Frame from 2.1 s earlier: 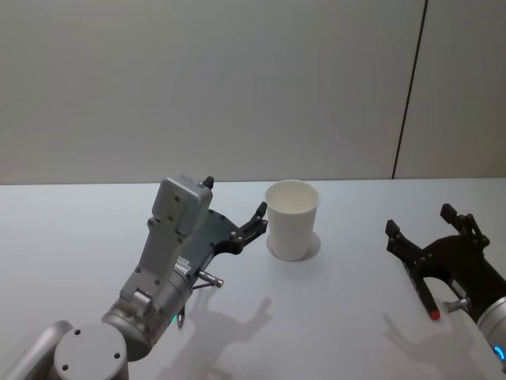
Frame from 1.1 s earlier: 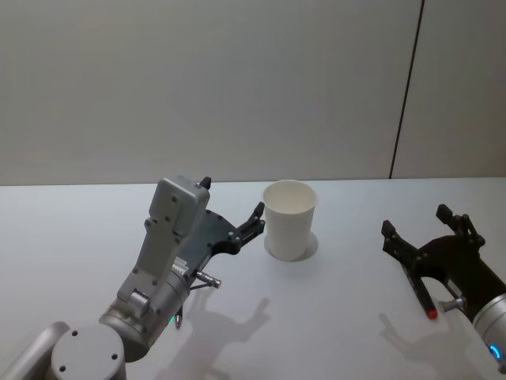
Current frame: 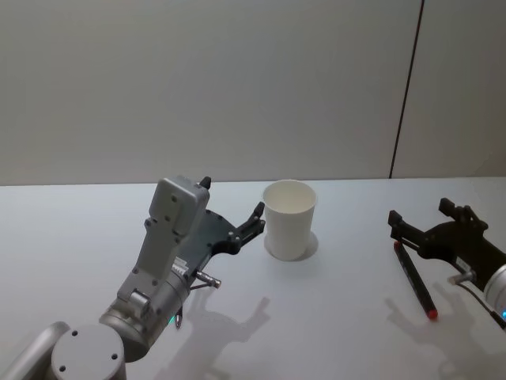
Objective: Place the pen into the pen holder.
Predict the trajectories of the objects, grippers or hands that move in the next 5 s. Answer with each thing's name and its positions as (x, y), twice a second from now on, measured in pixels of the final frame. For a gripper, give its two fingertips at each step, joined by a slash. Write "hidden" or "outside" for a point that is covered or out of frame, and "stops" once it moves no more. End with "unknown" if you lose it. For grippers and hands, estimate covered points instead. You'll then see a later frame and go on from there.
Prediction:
robot's right gripper: (393, 218)/(442, 204) (393, 222)/(440, 211) (396, 219)/(442, 211) (395, 218)/(440, 213) (387, 231)/(431, 229) (383, 241)/(426, 240) (384, 241)/(427, 240) (380, 244)/(422, 242) (375, 252)/(417, 247) (376, 252)/(417, 246) (383, 251)/(411, 247)

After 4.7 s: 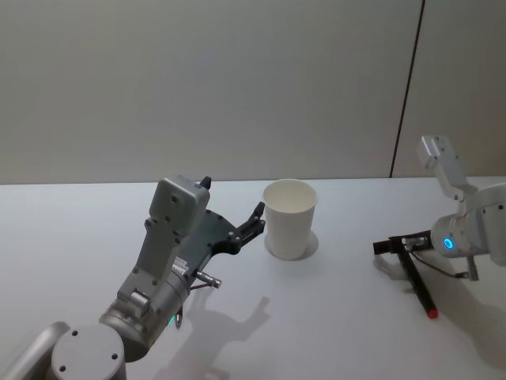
black marker with red ends: (416, 279) (417, 279) (419, 279) (417, 272) (415, 249) (414, 223) (408, 198) (386, 183) (355, 178) (330, 174) (316, 168)
robot's right gripper: (377, 251)/(416, 246) (388, 252)/(408, 249) (396, 255)/(403, 254) (396, 249)/(403, 248) (395, 222)/(402, 220) (394, 191)/(402, 189) (393, 164)/(400, 161) (371, 143)/(380, 139) (335, 144)/(343, 140) (311, 141)/(320, 136) (300, 134)/(308, 129)

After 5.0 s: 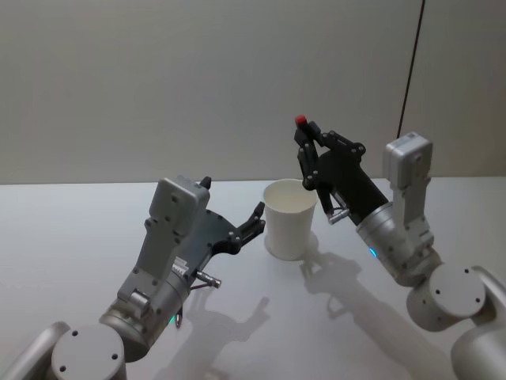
black marker with red ends: (316, 168) (311, 155) (309, 152) (306, 154) (300, 174) (294, 197) (290, 204) (285, 205) stops
robot's right gripper: (300, 134)/(308, 129) (301, 121)/(309, 117) (303, 118)/(311, 114) (302, 121)/(310, 118) (292, 126)/(301, 123) (287, 130)/(295, 126) (277, 134)/(305, 122) (275, 137)/(320, 118) (292, 137)/(337, 121) (322, 151)/(368, 135) (354, 177)/(401, 161)

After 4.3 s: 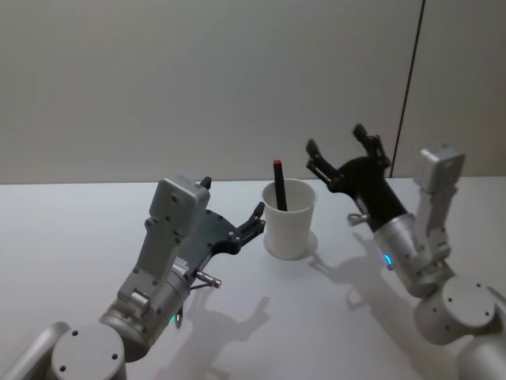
robot's left gripper: (208, 182)/(258, 208) (208, 182)/(258, 208) (208, 182)/(258, 208) (208, 182)/(258, 208) (208, 182)/(258, 208) (208, 182)/(258, 208) (200, 186)/(250, 211) (179, 197)/(228, 220) (165, 213)/(213, 235) (151, 226)/(199, 246) (142, 242)/(192, 257)
robot's right gripper: (310, 144)/(355, 129) (340, 165)/(387, 149) (372, 194)/(420, 179) (395, 220)/(443, 206) (409, 236)/(458, 222) (421, 244)/(470, 231) (424, 246)/(474, 233) stops

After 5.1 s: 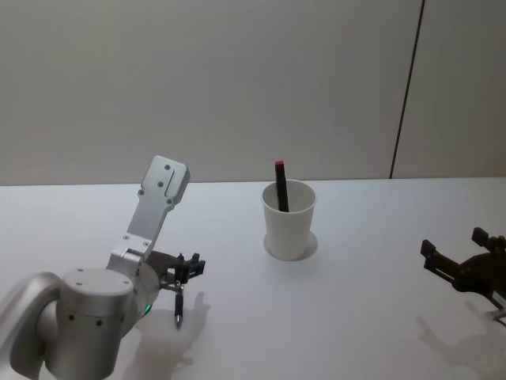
black and clear ballpoint pen: (179, 291) (179, 291) (179, 291) (179, 291) (179, 291) (179, 291) (177, 290) (173, 289) (170, 287) (170, 280) (162, 242)
robot's left gripper: (142, 246)/(192, 261) (149, 267)/(198, 280) (151, 276)/(200, 286) (148, 278)/(197, 287) (149, 281)/(197, 290) (149, 283)/(197, 292) (147, 284)/(193, 292) (154, 288)/(179, 293) (161, 293)/(168, 295) (158, 284)/(165, 286) (153, 249)/(160, 251)

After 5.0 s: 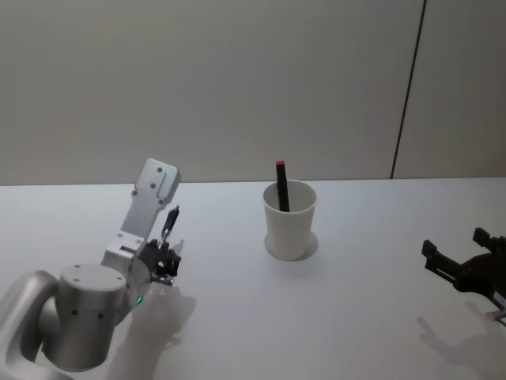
black and clear ballpoint pen: (162, 242) (182, 218) (201, 193) (224, 175) (260, 185) (292, 195) (319, 205) (334, 209) (336, 211) stops
robot's left gripper: (153, 249)/(160, 251) (161, 217)/(168, 220) (181, 192)/(188, 196) (209, 181)/(216, 186) (245, 188)/(251, 194) (278, 199)/(283, 206) (303, 208)/(308, 215) (319, 212)/(324, 219) (324, 213)/(329, 221) stops
robot's right gripper: (425, 247)/(475, 234) (425, 247)/(475, 234) (425, 247)/(475, 234) (425, 247)/(475, 234) (425, 247)/(475, 234) (425, 247)/(475, 234) (425, 247)/(475, 234) (425, 247)/(475, 234) (425, 245)/(475, 231) (425, 235)/(474, 219) (422, 226)/(464, 210)

